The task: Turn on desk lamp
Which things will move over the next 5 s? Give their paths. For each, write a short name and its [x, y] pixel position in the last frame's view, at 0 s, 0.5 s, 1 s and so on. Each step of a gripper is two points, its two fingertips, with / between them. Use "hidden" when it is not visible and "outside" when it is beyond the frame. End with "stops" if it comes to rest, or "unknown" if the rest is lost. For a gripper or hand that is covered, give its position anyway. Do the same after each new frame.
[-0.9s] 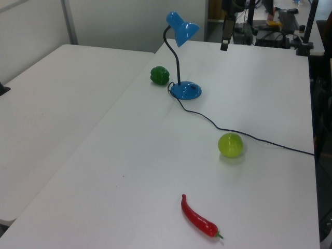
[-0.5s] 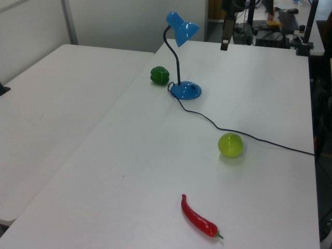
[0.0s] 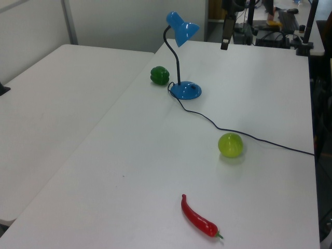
gripper: [226, 40]/[224, 49] [225, 41]/[224, 49] [224, 46]/[224, 49] [224, 48]/[224, 48] [225, 50]/[225, 50] [232, 49]/[232, 49] [234, 62]/[234, 62] [222, 72]/[222, 72] [207, 77]/[207, 77] [198, 81]/[198, 81] [195, 83]/[195, 84]

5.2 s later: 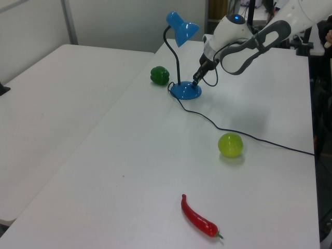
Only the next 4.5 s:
gripper: [195, 84]/[194, 85] [193, 85]/[193, 85] [193, 84]/[192, 85] [191, 84]/[191, 84] [191, 83]/[191, 83] [208, 81]/[208, 81] [233, 60]/[229, 67] [243, 35]/[234, 42] [236, 35]/[227, 41] [231, 39]/[228, 47]

